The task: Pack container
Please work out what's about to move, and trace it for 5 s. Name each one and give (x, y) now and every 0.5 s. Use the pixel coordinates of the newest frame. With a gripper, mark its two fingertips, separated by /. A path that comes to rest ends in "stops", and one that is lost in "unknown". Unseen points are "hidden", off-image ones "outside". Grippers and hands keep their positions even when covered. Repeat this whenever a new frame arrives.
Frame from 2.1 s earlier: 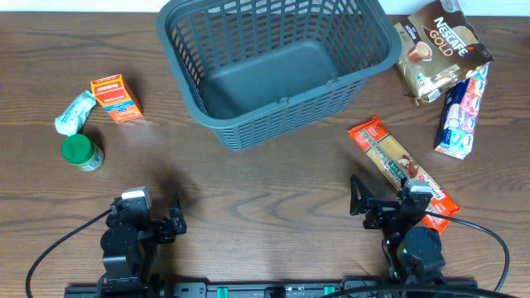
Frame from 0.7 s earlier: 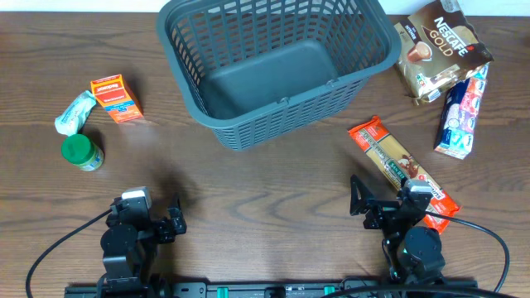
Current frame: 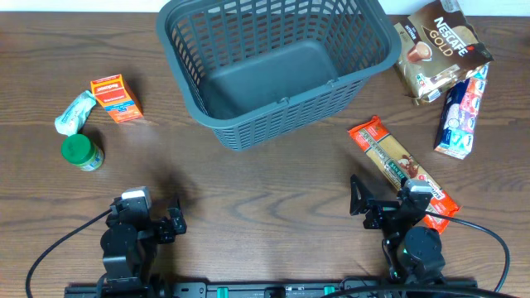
robot's right gripper: (359, 178)/(398, 180) (332, 191)/(363, 185) (320, 142)/(358, 128) (312, 51)/(355, 25) (331, 32)/(357, 15) (369, 53)/(369, 53) (372, 82)/(372, 82) (412, 32)/(412, 32) (423, 46)/(423, 46) (383, 53)/(383, 53) (427, 28)/(434, 29)

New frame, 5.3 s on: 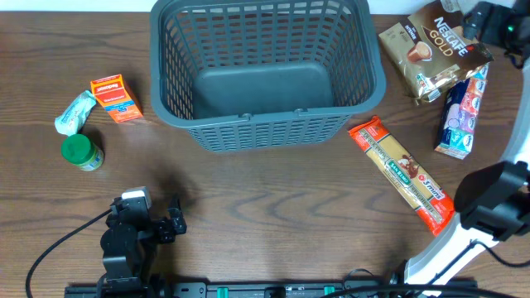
Nescafe Gold coffee pouch: (436, 51) (436, 51) (434, 51) (427, 49) (408, 47) (403, 45) (442, 12) (394, 7) (355, 29) (340, 41) (315, 60)
robot's right gripper: (470, 22)/(514, 34) (462, 49)/(492, 64) (460, 52)/(484, 64) (437, 47)/(456, 53) (423, 45)/(423, 45) (421, 36)/(421, 36) outside outside outside outside outside

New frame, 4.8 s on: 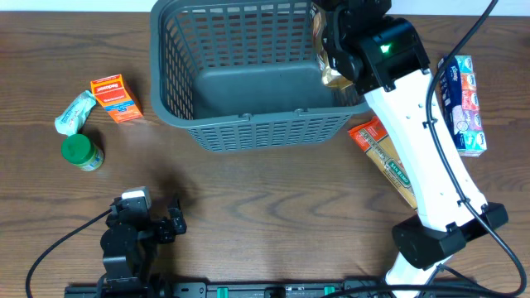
Nescafe Gold coffee pouch: (333, 46) (290, 76) (265, 87) stops
blue Kleenex tissue multipack: (462, 105) (462, 105) (462, 105) (462, 105) (462, 105) (462, 105) (459, 95) (454, 79) (477, 26) (362, 20) (260, 30)
robot's right gripper: outside outside (503, 1)/outside (447, 70)/(483, 87) (447, 90)/(482, 107) (452, 98)/(478, 110) (453, 99)/(468, 107) (448, 69)/(460, 78) outside (325, 4)/outside (248, 33)/(257, 15)

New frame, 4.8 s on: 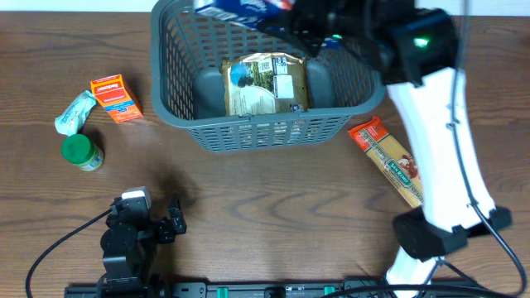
blue Kleenex tissue multipack: (265, 18) (253, 48) (247, 81) (245, 94) stops
robot's right gripper: (262, 20)/(271, 2) (246, 50)/(269, 6) (370, 24)/outside (442, 50)/(497, 41) (412, 116)/(458, 109) (392, 146)/(433, 145) (388, 165)/(426, 170) (398, 162)/(415, 165) (411, 158)/(411, 158) (423, 129)/(423, 129) (410, 116)/(448, 127)

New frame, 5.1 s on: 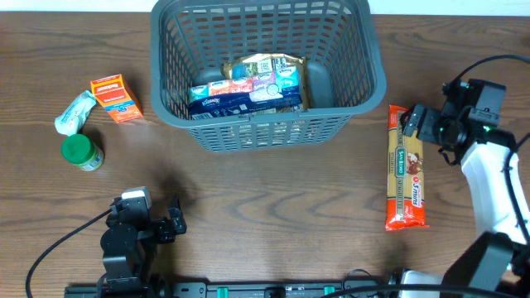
orange spaghetti packet: (406, 167) (406, 167) (406, 167) (406, 167) (405, 167) (404, 162) (413, 119) (423, 68) (391, 4) (290, 18) (280, 66)
robot's right gripper: (407, 120)/(446, 131) (401, 139)/(435, 149) (394, 139)/(426, 148) (393, 137)/(422, 144) (395, 139)/(414, 142) (404, 136)/(406, 136) (385, 115)/(386, 116) (432, 18)/(432, 18) outside outside (241, 11)/outside

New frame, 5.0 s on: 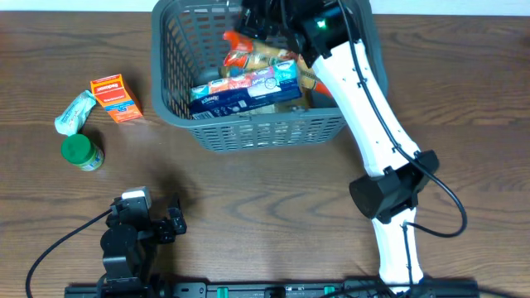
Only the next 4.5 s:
robot's left gripper: (136, 200)/(177, 195) (136, 200)/(177, 195) (136, 200)/(177, 195) (136, 200)/(177, 195) (136, 200)/(177, 195) (136, 200)/(177, 195) (140, 195)/(180, 190) (135, 174)/(176, 164) (141, 141)/(178, 126) (85, 127)/(120, 93)
robot's right gripper: (241, 11)/outside (316, 66)/(372, 35) (358, 111)/(421, 87) (383, 172)/(444, 149) (393, 187)/(455, 163) stops

